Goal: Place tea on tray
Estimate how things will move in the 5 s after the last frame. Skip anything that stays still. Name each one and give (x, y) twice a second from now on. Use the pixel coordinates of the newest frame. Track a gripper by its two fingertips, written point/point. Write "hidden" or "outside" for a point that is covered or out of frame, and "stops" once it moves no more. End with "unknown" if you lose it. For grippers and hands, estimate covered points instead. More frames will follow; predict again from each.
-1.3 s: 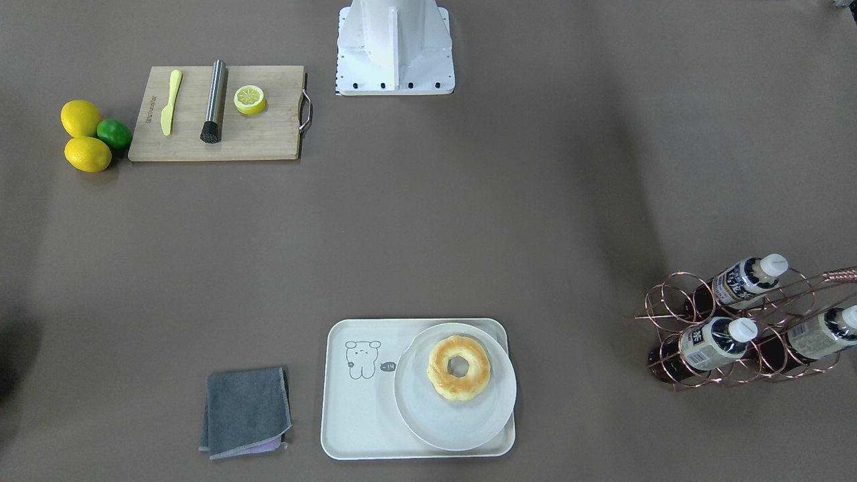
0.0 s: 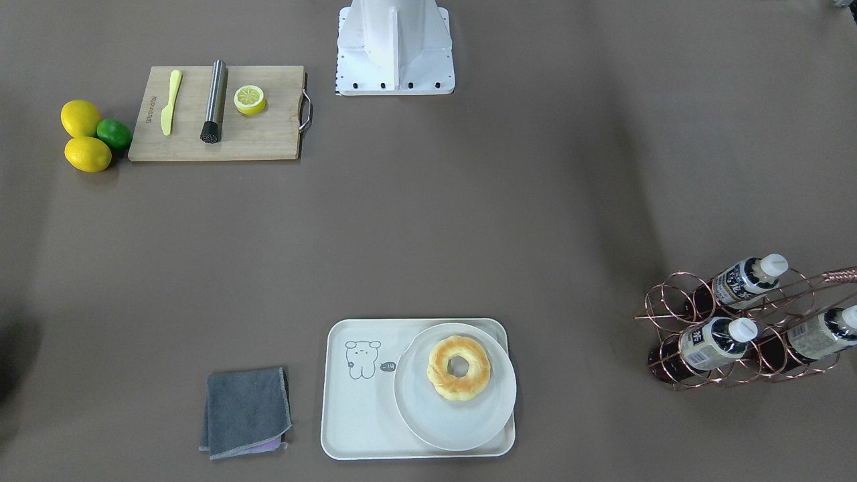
robot's left gripper: outside outside outside outside outside outside outside outside outside outside outside/(835, 160)

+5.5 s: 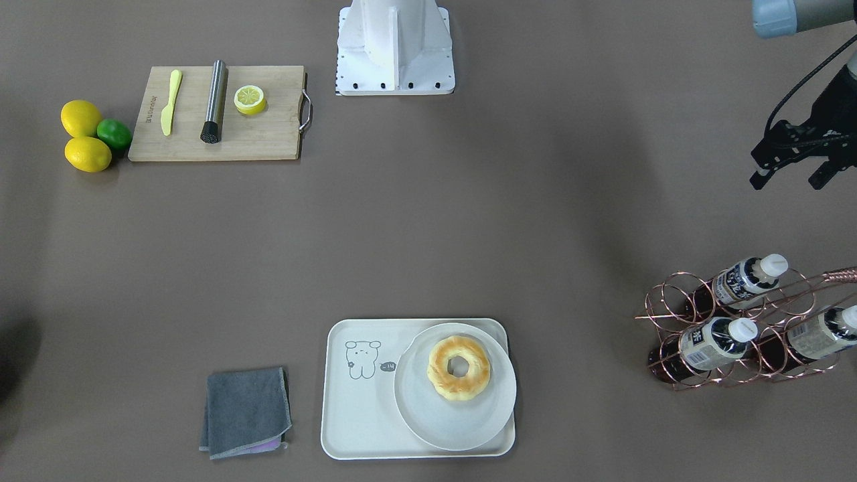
tea bottle with white cap: (731, 288) (731, 288) (731, 288) (732, 288) (734, 288) (735, 288) (761, 280) (790, 270) (759, 228) (728, 186) (628, 170)
robot's left gripper: (813, 186)/(757, 186) (804, 219)/(748, 223) (801, 243)/(745, 247) (799, 261)/(746, 263) (787, 266)/(756, 267) (786, 268)/(765, 268) (796, 264)/(774, 264) (853, 240)/(829, 241) outside (811, 150)/(787, 151) (672, 128)/(651, 130)

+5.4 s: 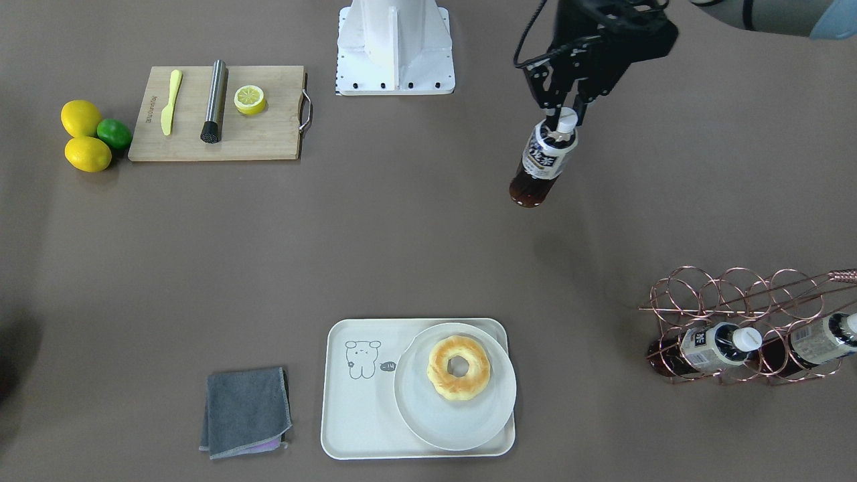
tea bottle with white cap: (542, 161) (475, 167) (414, 172) (395, 169) stops
robot's left gripper: (574, 124)/(553, 128) (479, 130)/(459, 135) (427, 138)/(407, 143) (409, 135)/(390, 139) (408, 135)/(389, 138) (410, 137)/(391, 141) (422, 132)/(376, 140) (434, 119)/(376, 122) (504, 152)/(446, 151) (544, 183)/(487, 180) (612, 183)/(557, 181)

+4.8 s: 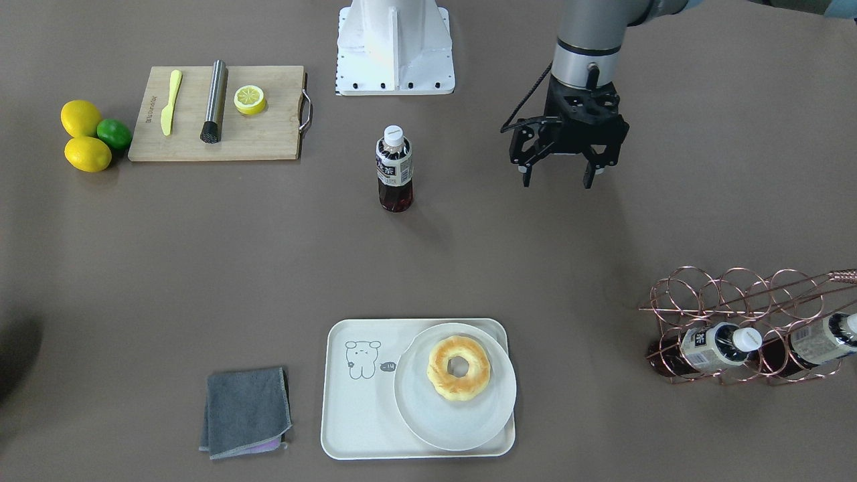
tea bottle with white cap: (394, 171) (394, 171) (394, 171) (394, 171) (394, 171) (394, 171) (394, 171) (394, 171) (394, 171) (394, 171) (389, 211)
robot's left gripper: (585, 186)/(529, 183) (675, 181)/(617, 180) (783, 183)/(721, 179) outside/(846, 175) outside stops
robot's right gripper: outside outside (208, 211)/(142, 219) (293, 189)/(232, 198) (361, 162)/(303, 171) (415, 138)/(358, 146) (415, 141)/(359, 148) (415, 138)/(360, 144) (415, 141)/(365, 145) (407, 145)/(377, 147) (403, 147)/(383, 148)

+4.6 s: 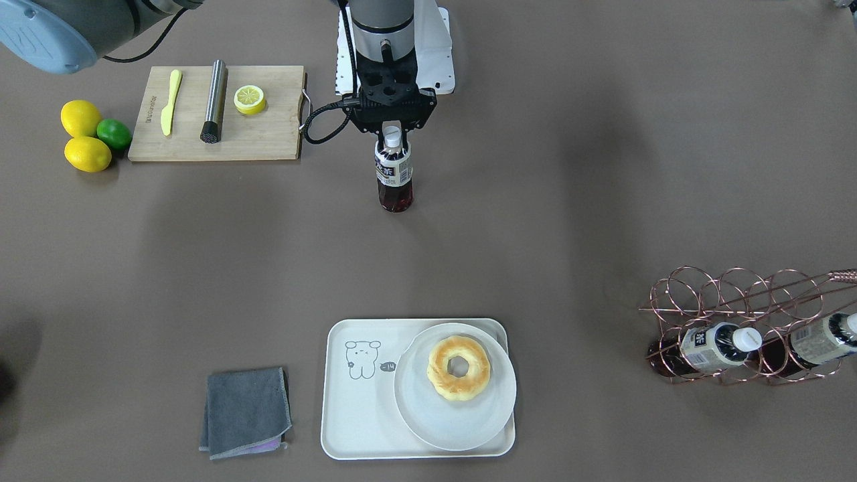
tea bottle with white cap: (394, 171) (388, 218) (382, 265) (365, 323) (351, 364) (350, 373) stops
robot's right gripper: (403, 146)/(380, 148) (402, 148)/(382, 150) (396, 208)/(373, 208) (370, 315)/(345, 315) (350, 364)/(325, 364) (355, 365)/(331, 366) (363, 364)/(337, 365) (386, 346)/(319, 350) (328, 249)/(255, 248) (117, 228)/(35, 232) outside

